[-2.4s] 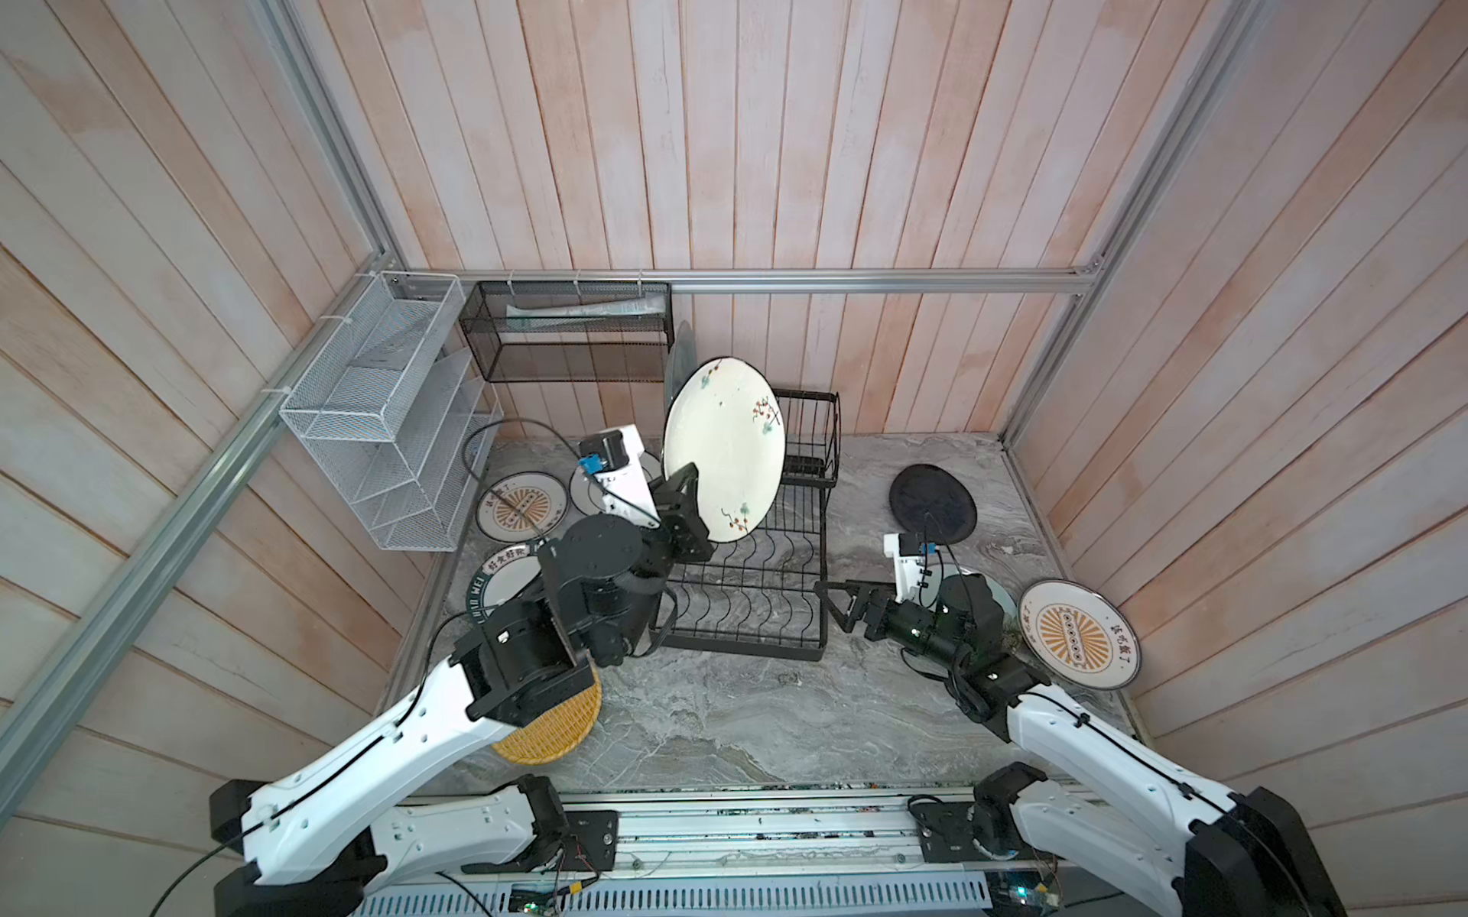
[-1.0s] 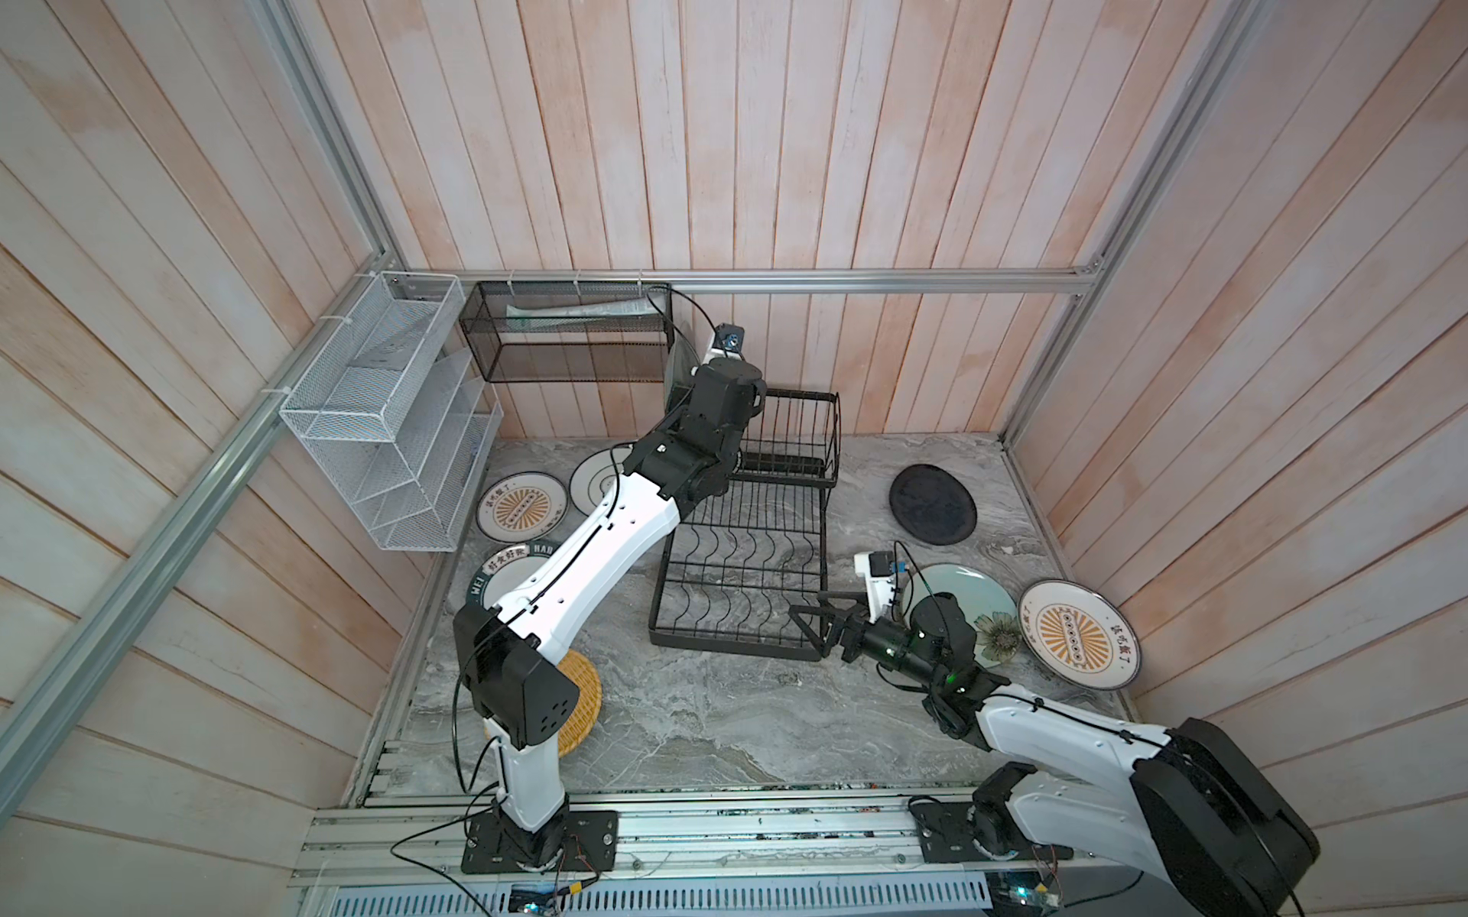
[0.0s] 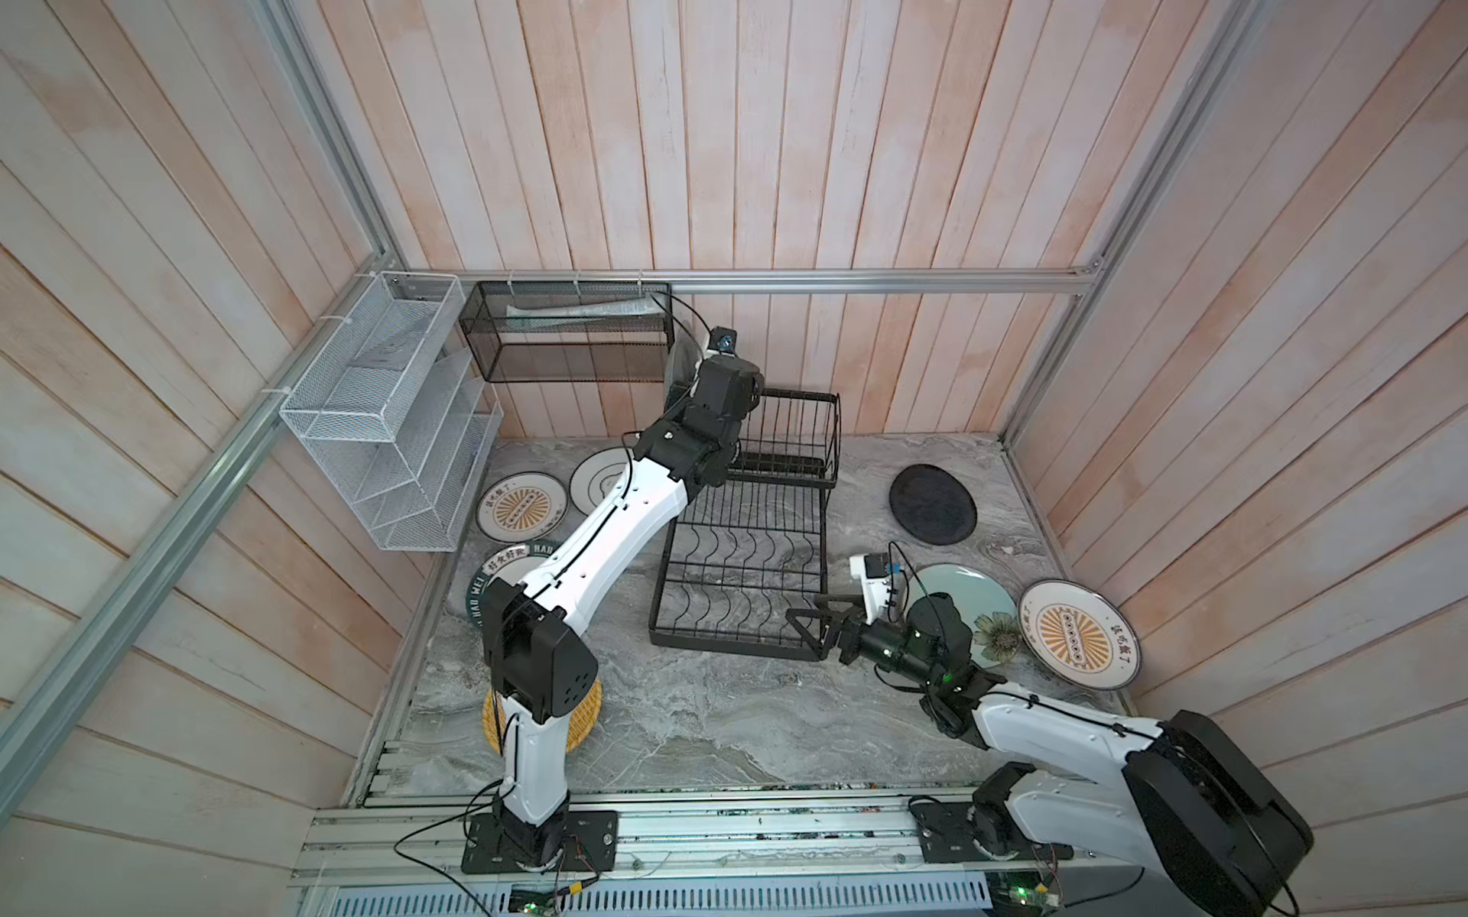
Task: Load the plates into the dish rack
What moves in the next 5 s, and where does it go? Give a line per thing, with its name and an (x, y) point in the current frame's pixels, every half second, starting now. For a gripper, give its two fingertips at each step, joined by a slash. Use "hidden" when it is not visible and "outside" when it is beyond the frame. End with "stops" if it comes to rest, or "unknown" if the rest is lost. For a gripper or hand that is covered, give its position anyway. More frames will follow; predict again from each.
robot's left gripper: (690, 389)/(698, 390) (688, 396)/(695, 397) (683, 390)/(703, 391) (677, 372)/(706, 373) (632, 384)/(706, 386) (633, 535)/(693, 555) (640, 599)/(693, 618) (641, 603)/(695, 620) (646, 616)/(696, 633) stops
robot's right gripper: (788, 613)/(814, 599) (784, 614)/(810, 602) (782, 615)/(807, 604) (783, 613)/(806, 598) (822, 601)/(844, 575) (877, 574)/(916, 571) (921, 557)/(962, 583) (975, 598)/(1006, 645) (987, 630)/(1006, 677) (972, 628)/(982, 658) (953, 625)/(959, 647)

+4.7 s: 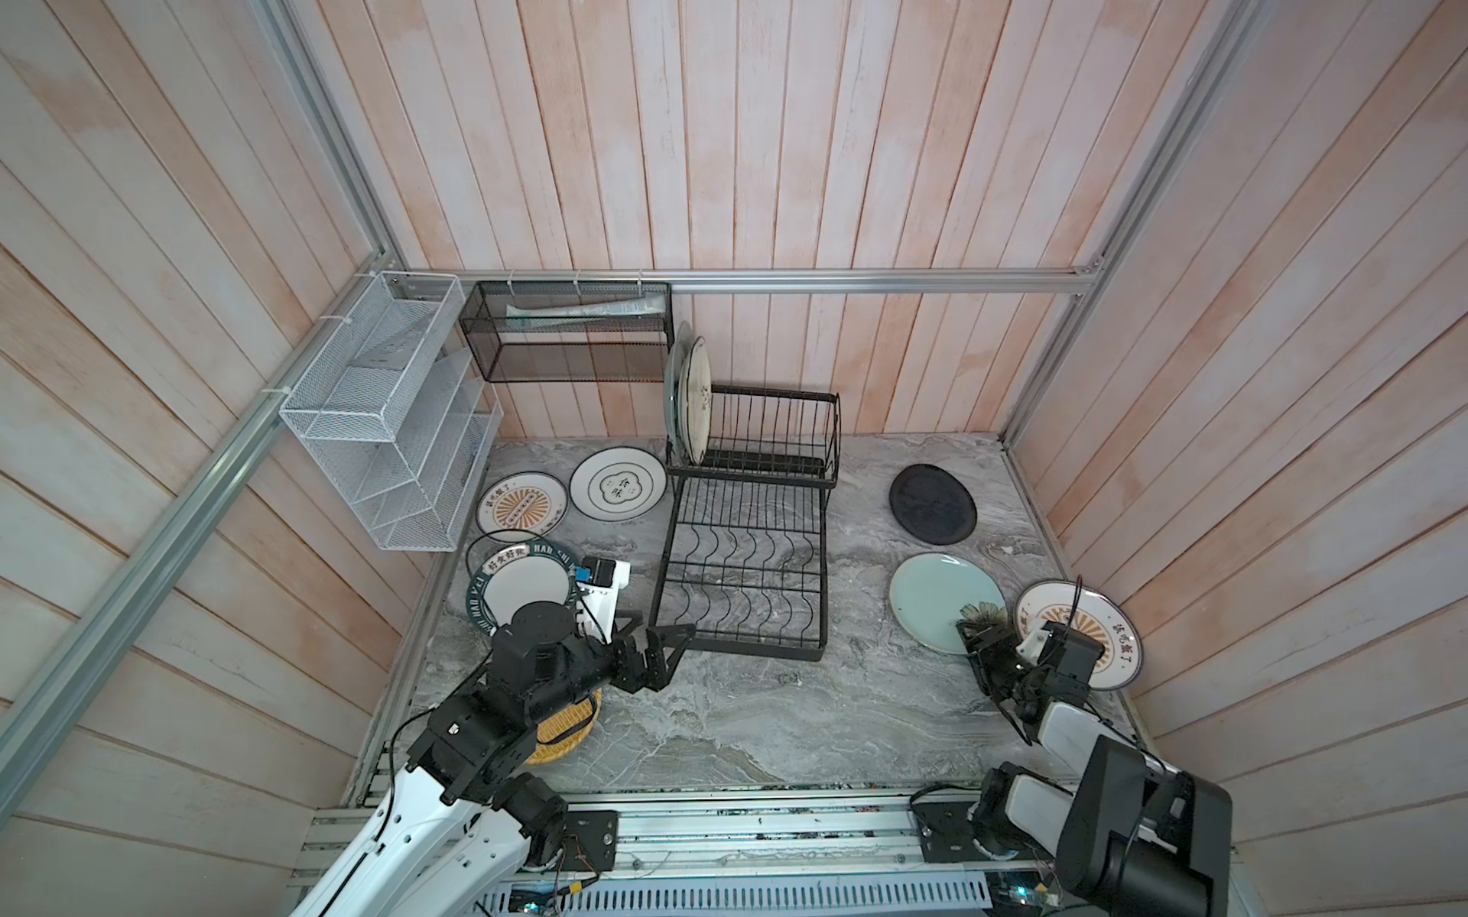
mint green flower plate: (947, 603) (940, 595) (936, 591) (929, 592) (902, 583) (870, 580) (859, 582) (846, 585) (806, 597) (755, 600) (742, 536)
robot's left gripper: (644, 615)/(693, 630) (643, 615)/(693, 630) (643, 615)/(693, 630) (641, 614)/(691, 627) (647, 615)/(696, 621) (753, 622)/(799, 615) (791, 593)/(825, 578) (803, 586)/(805, 585) (759, 608)/(761, 606) (701, 609)/(703, 608) (674, 547)/(677, 546)
robot's right gripper: (960, 627)/(969, 653) (952, 623)/(957, 645) (947, 633)/(947, 638) (944, 640)/(944, 643) (927, 618)/(927, 621) (886, 622)/(886, 625) (878, 620)/(878, 623) (870, 632)/(871, 635) (868, 573)/(874, 611) (856, 531)/(878, 556) (827, 571)/(853, 585)

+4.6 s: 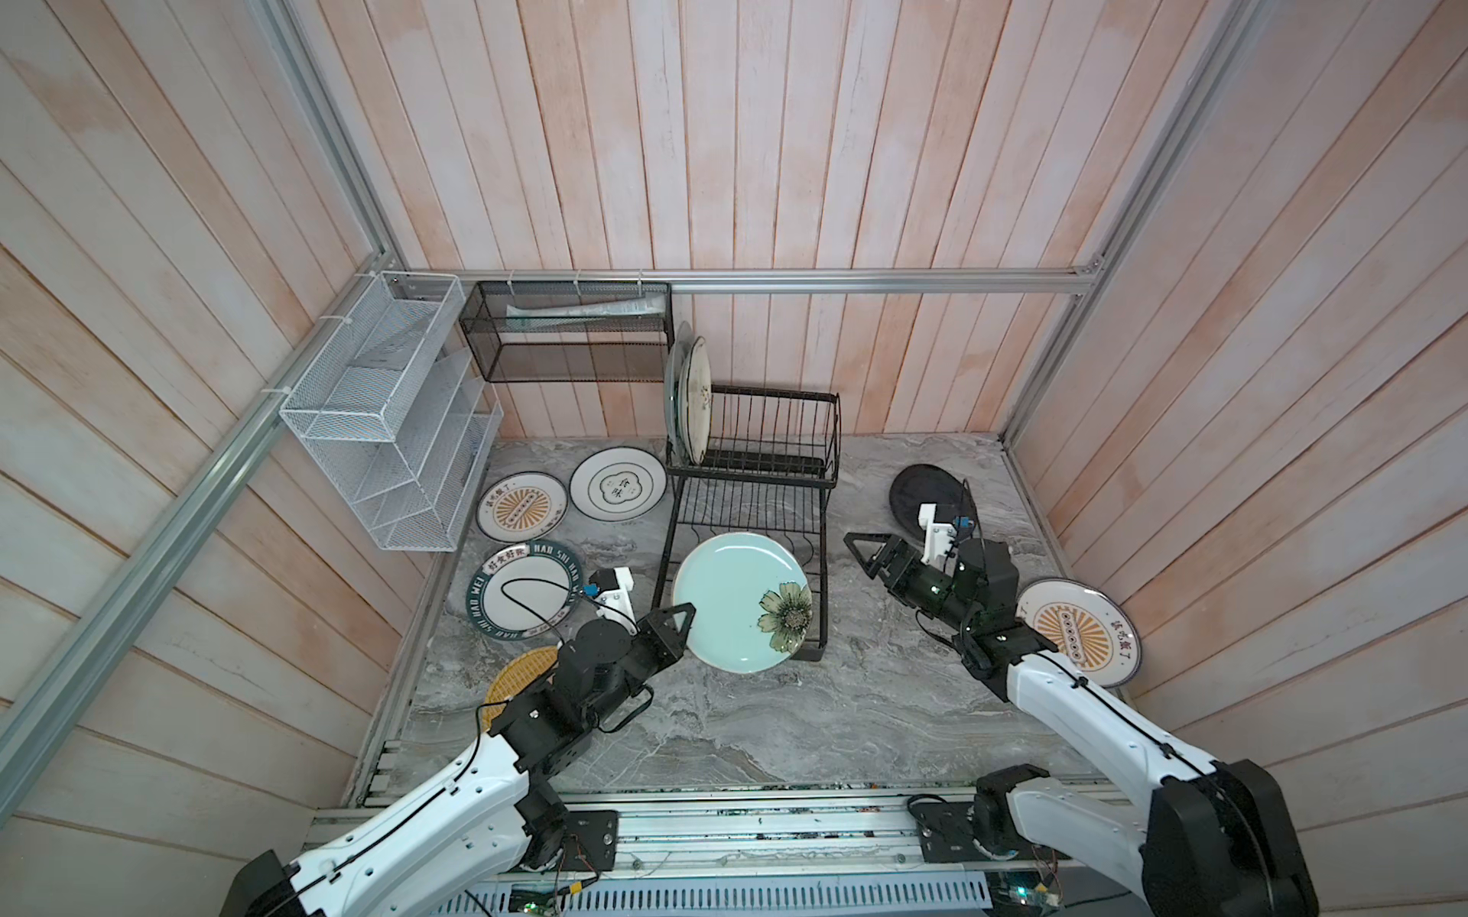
mint green flower plate: (741, 601) (742, 512) (744, 447) (742, 412) (736, 398) (731, 385) (728, 389) (725, 392) (721, 395) stops
robot's left gripper: (690, 608)/(692, 607) (670, 502)/(673, 501) (691, 445)/(696, 444) (691, 400)/(696, 400) (697, 358)/(701, 358) (712, 353)/(716, 353) (693, 351)/(696, 352) (694, 356)/(697, 356) (705, 363)/(708, 364) (707, 366)/(710, 367) (709, 377)/(712, 378)
robot's right gripper: (848, 536)/(871, 557) (827, 572)/(853, 585) (818, 576)/(842, 583) (814, 577)/(837, 583) (811, 579)/(833, 586) (810, 580)/(831, 587) stops

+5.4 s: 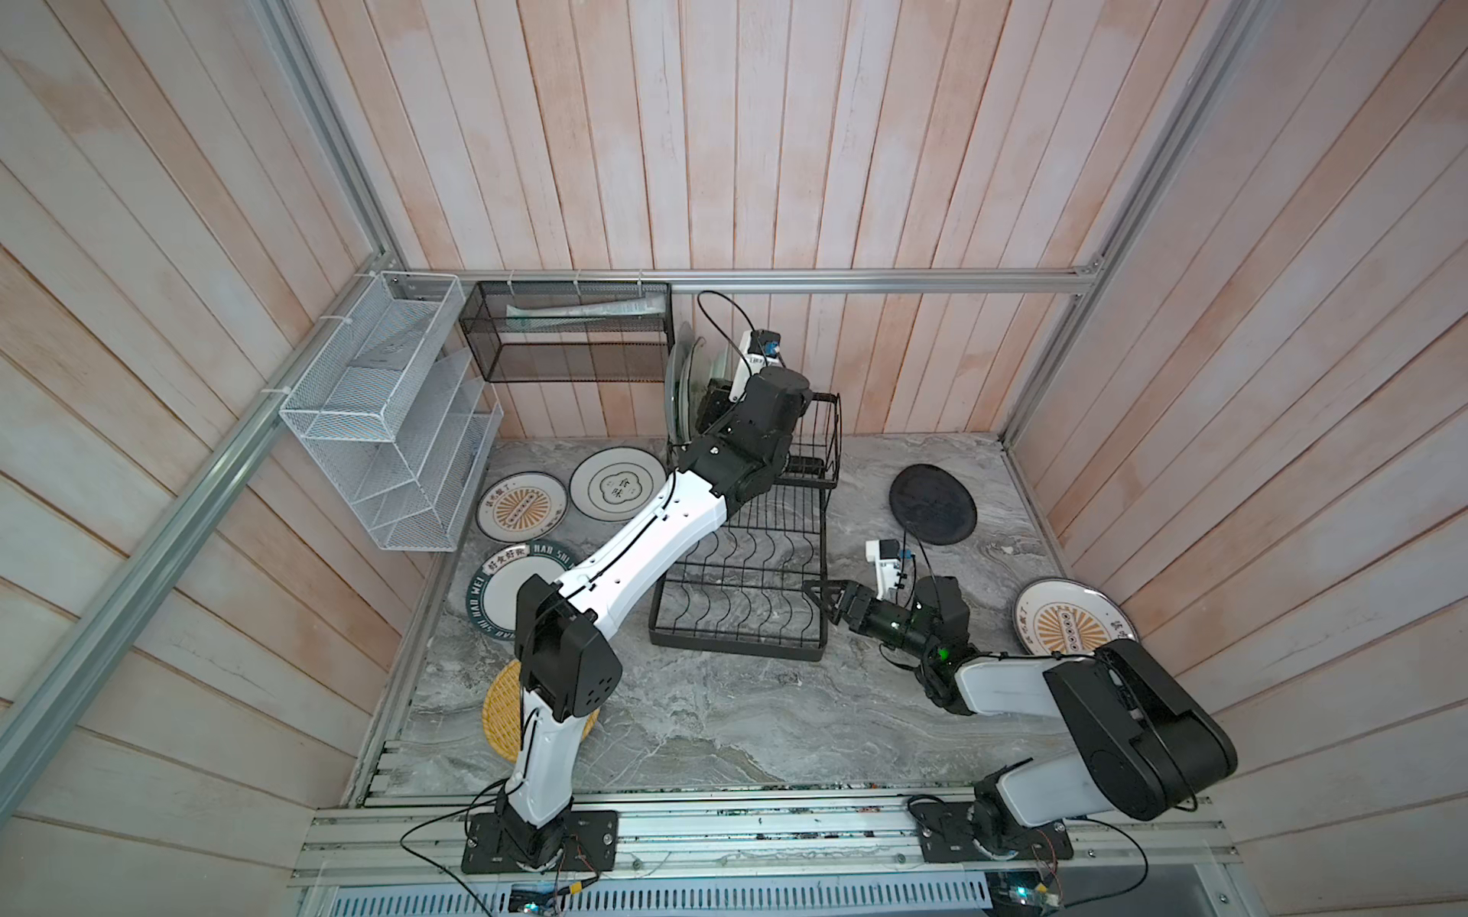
black plate: (931, 502) (931, 502) (931, 502) (931, 502) (931, 502) (931, 502) (931, 502) (925, 502) (913, 502) (901, 504) (899, 503)
robot's left gripper: (711, 381)/(723, 384) (704, 370)/(728, 374) (682, 343)/(720, 347) (619, 493)/(690, 510) (636, 591)/(693, 611) (627, 608)/(682, 628) stops
robot's right gripper: (804, 585)/(822, 593) (804, 583)/(821, 587) (807, 581)/(824, 577) (861, 550)/(888, 540) (932, 542)/(966, 570) (958, 521)/(988, 555) (966, 494)/(992, 522) (951, 486)/(974, 509) (935, 503)/(946, 517) (928, 511)/(935, 522) (929, 514)/(933, 519)

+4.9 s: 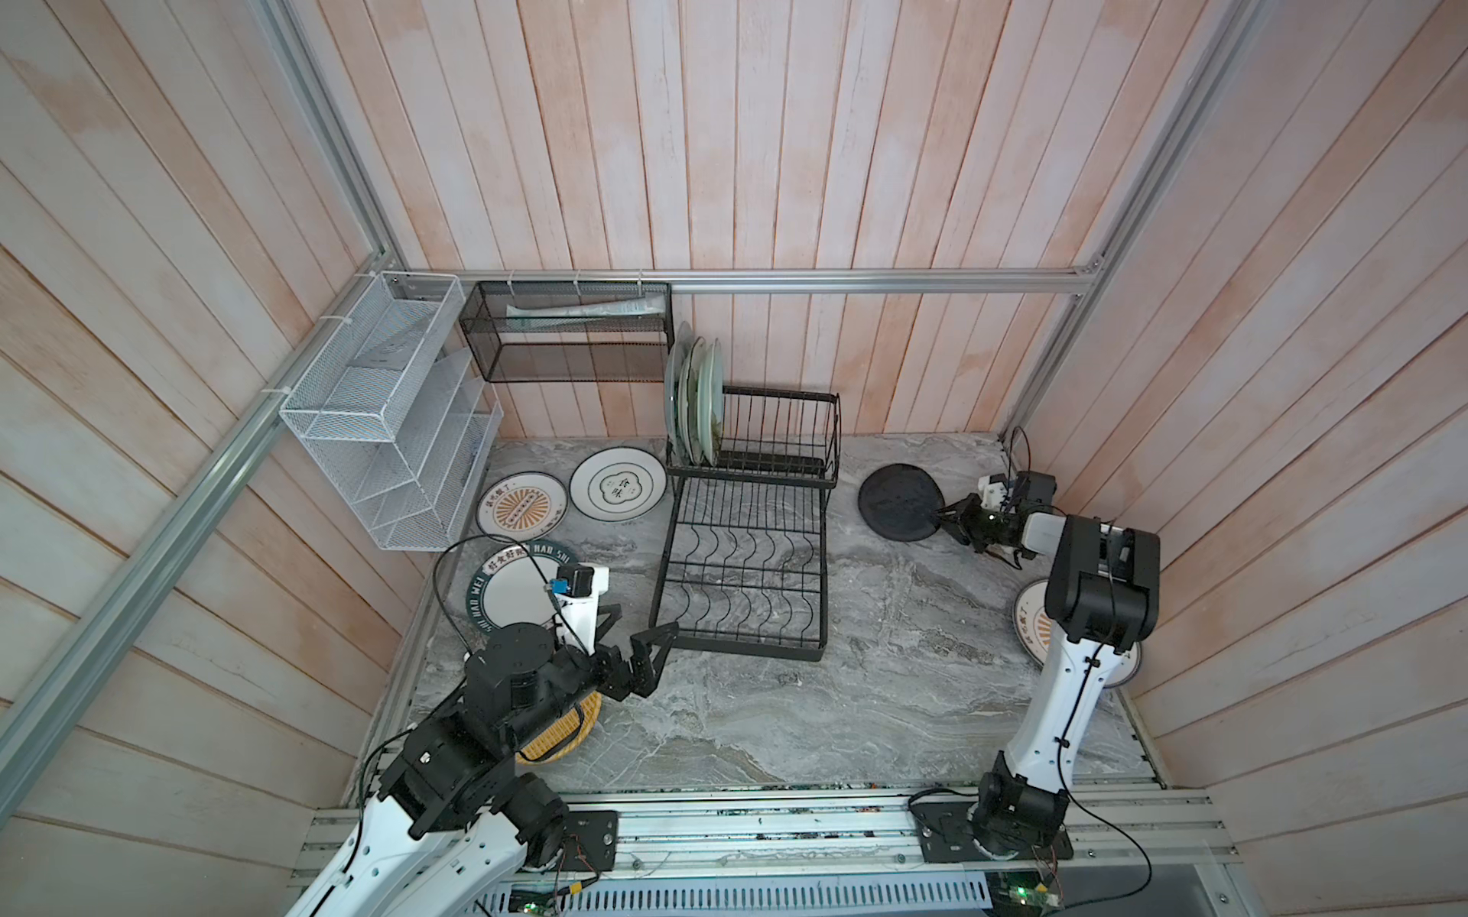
black plate: (899, 502) (896, 506) (900, 505) (910, 503) (906, 530) (883, 550) (876, 550) (869, 557) (867, 559) (836, 578) (805, 596)
robot's left gripper: (622, 608)/(677, 627) (622, 608)/(676, 627) (620, 607)/(675, 625) (620, 607)/(675, 625) (622, 608)/(677, 624) (635, 610)/(688, 625) (724, 621)/(768, 625) (789, 576)/(825, 576) (828, 561)/(838, 559) (809, 583)/(811, 582) (759, 593)/(762, 593)
robot's right gripper: (930, 514)/(934, 520) (927, 513)/(929, 515) (930, 533)/(930, 535) (939, 535)/(939, 537) (936, 560)/(936, 562) (919, 580)/(919, 582) (914, 580)/(914, 582) (906, 585)/(906, 587) (904, 589)/(904, 591) (902, 561)/(906, 586) (909, 534)/(916, 554)

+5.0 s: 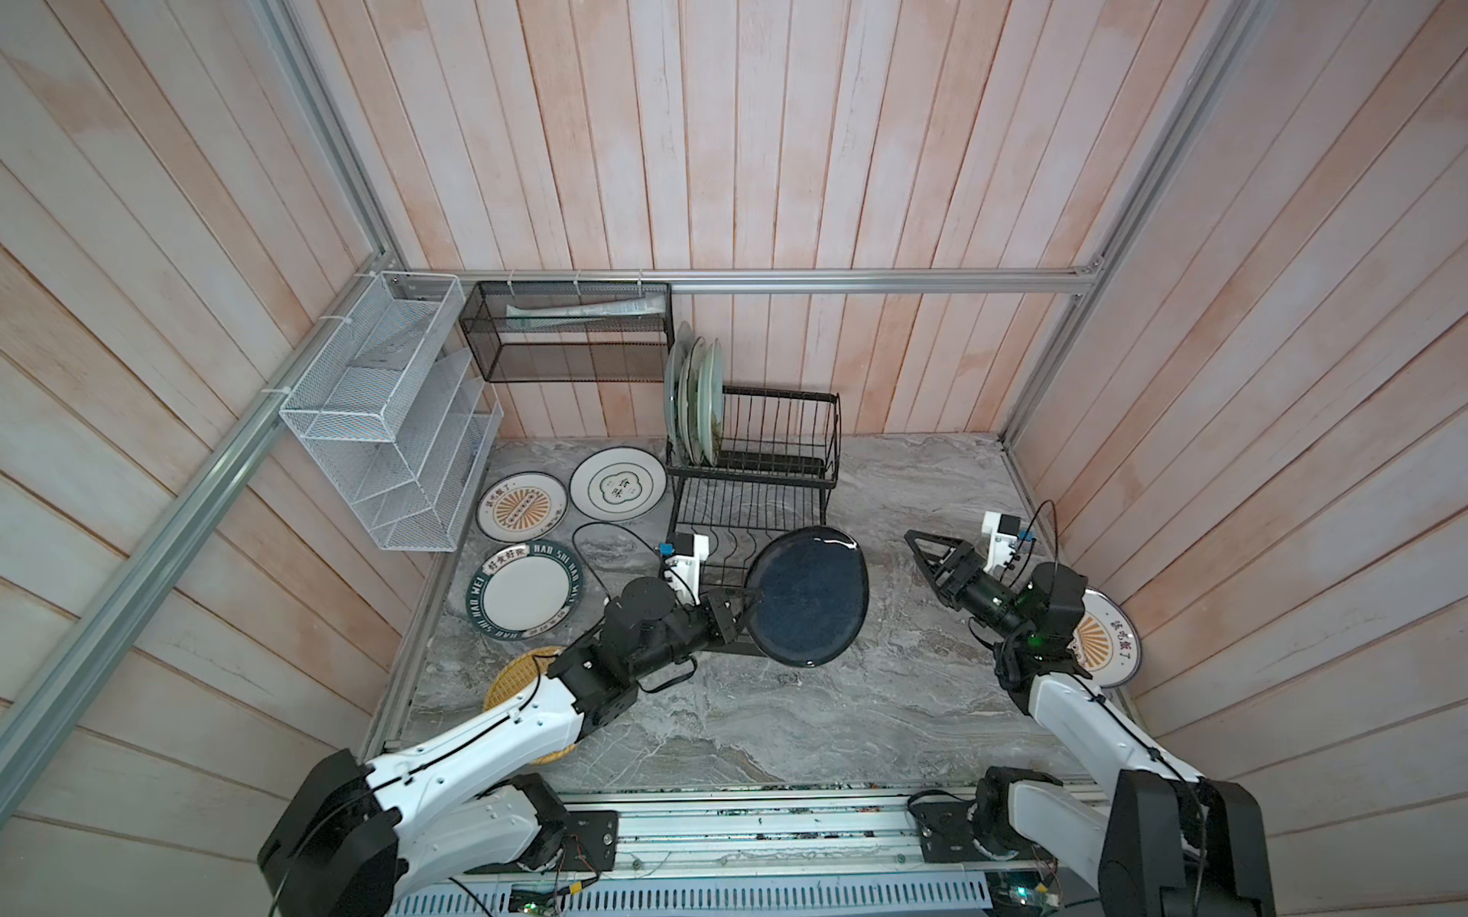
black plate: (805, 596) (769, 511) (752, 447) (748, 408) hidden hidden hidden (732, 413) stops
robot's left gripper: (759, 593)/(762, 593) (715, 529)/(719, 529) (710, 423)/(715, 423) (720, 387)/(725, 387) (730, 369)/(734, 370) (719, 363)/(723, 365) (725, 366)/(729, 368) (734, 381)/(737, 383) (720, 387)/(724, 388) (716, 368)/(738, 371) (680, 335)/(730, 336)
robot's right gripper: (909, 534)/(916, 554) (869, 570)/(878, 552) (861, 591)/(882, 564) (853, 590)/(876, 567) (847, 593)/(869, 570) stops

